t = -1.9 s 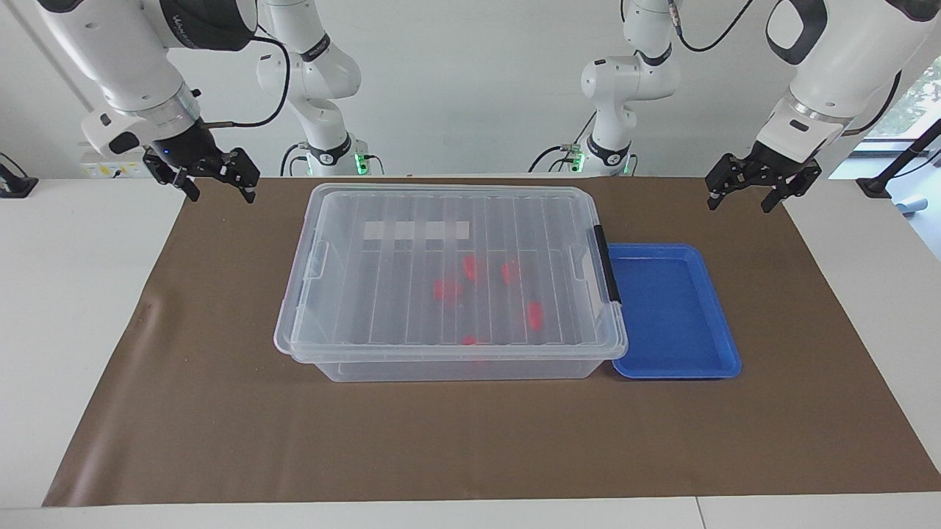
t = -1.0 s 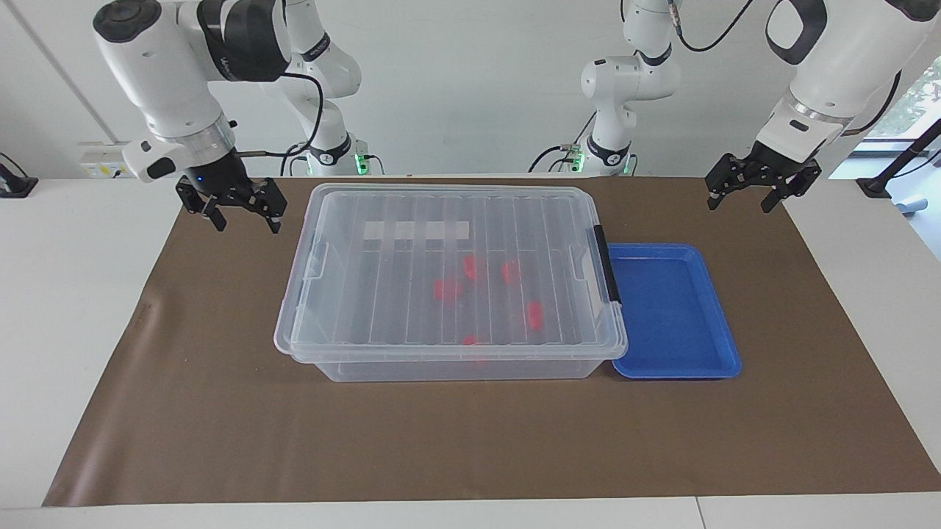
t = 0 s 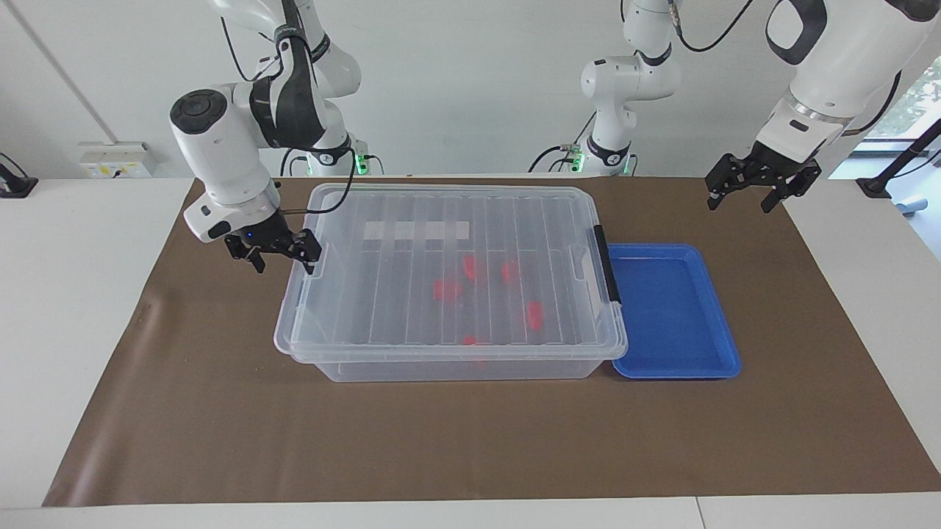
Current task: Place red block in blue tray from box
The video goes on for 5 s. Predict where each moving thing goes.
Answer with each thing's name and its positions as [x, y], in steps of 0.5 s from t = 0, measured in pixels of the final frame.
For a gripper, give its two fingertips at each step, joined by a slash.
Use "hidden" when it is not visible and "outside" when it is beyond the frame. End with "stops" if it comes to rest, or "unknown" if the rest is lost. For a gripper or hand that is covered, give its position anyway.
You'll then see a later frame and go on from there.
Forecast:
clear plastic lid: [451, 264] [444, 264] [413, 264] [387, 264] [362, 264] [352, 264] [339, 264] stops
red block: [534, 314] [534, 314] [534, 314] [534, 314] [534, 314] [534, 314] [534, 314] [534, 314] [536, 312] [554, 289] [585, 271]
robot's left gripper: [717, 204]/[768, 206] [717, 204]/[768, 206] [717, 204]/[767, 206] [701, 204]/[751, 207] [606, 224]/[655, 225] [542, 253]/[586, 252] [526, 289]/[566, 289] [514, 306]/[551, 307] [527, 311]/[541, 311] [547, 283]/[562, 283] [603, 248]/[619, 248]
robot's right gripper: [265, 268]/[310, 270] [252, 267]/[297, 268] [219, 271]/[266, 268] [191, 270]/[239, 265] [169, 267]/[217, 262] [157, 267]/[206, 260] [145, 266]/[195, 260] [143, 266]/[193, 259] [155, 244]/[207, 237] [189, 200]/[243, 198] [196, 200]/[249, 197]

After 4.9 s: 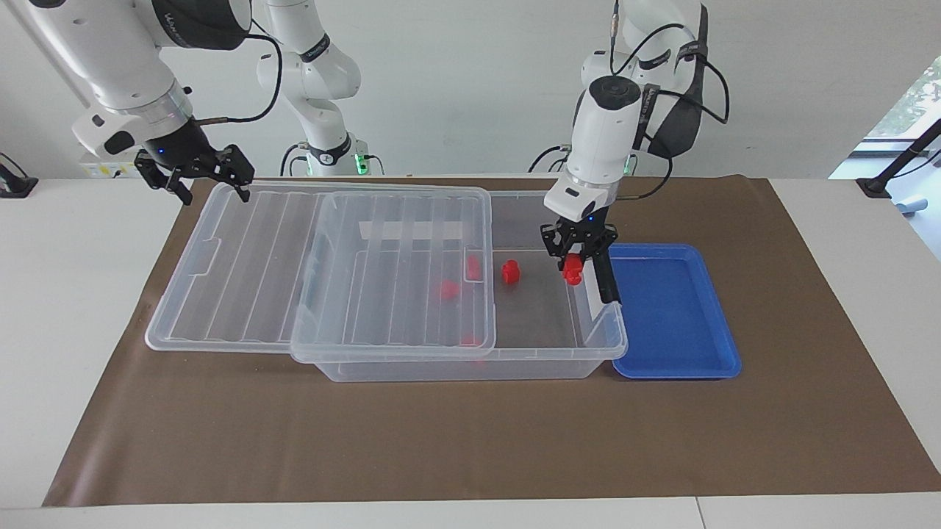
clear plastic lid: [335, 264] [335, 264] [335, 264] [335, 264] [335, 264] [335, 264] [335, 264] [339, 264] [366, 265] [404, 266] [426, 266]
red block: [572, 269] [636, 277] [674, 296] [671, 318] stops
robot's left gripper: [588, 253]/[604, 252] [651, 258]/[667, 258] [664, 294]/[679, 294] [661, 314]/[678, 314] [659, 302]/[700, 301] [688, 263]/[735, 261] [716, 230]/[766, 229] [726, 211]/[776, 210] stops
robot's right gripper: [194, 199]/[247, 197] [199, 200]/[252, 197] [199, 200]/[252, 197] [198, 200]/[251, 197] [185, 201]/[238, 197] [153, 233]/[167, 232] [164, 252]/[164, 252] [174, 257]/[175, 257] [211, 264]/[211, 264] [244, 266]/[245, 266] [276, 265]/[277, 265]

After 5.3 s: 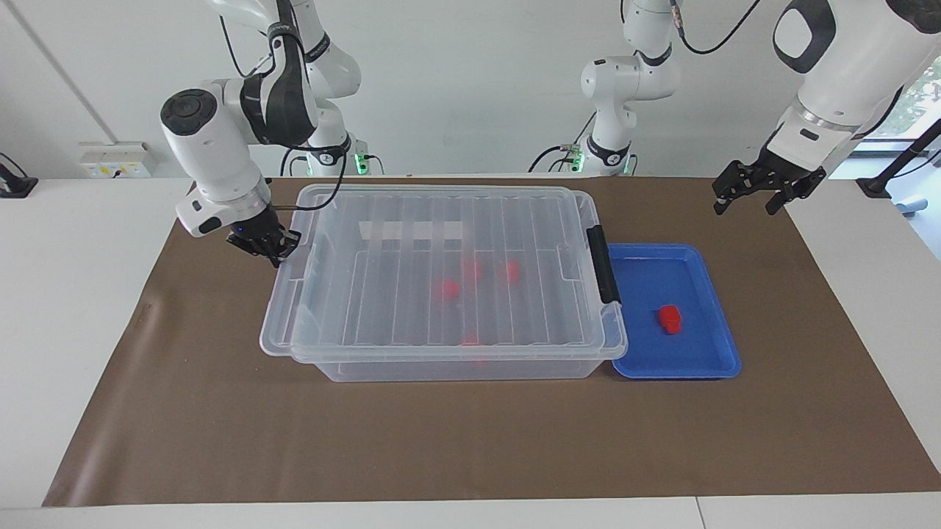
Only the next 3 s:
robot's right gripper: [284, 263]/[285, 263] [292, 263]/[292, 263] [290, 261]/[291, 261] [248, 211]/[249, 211] [210, 189]/[245, 193] [198, 187]/[248, 192] [193, 191]/[244, 196]

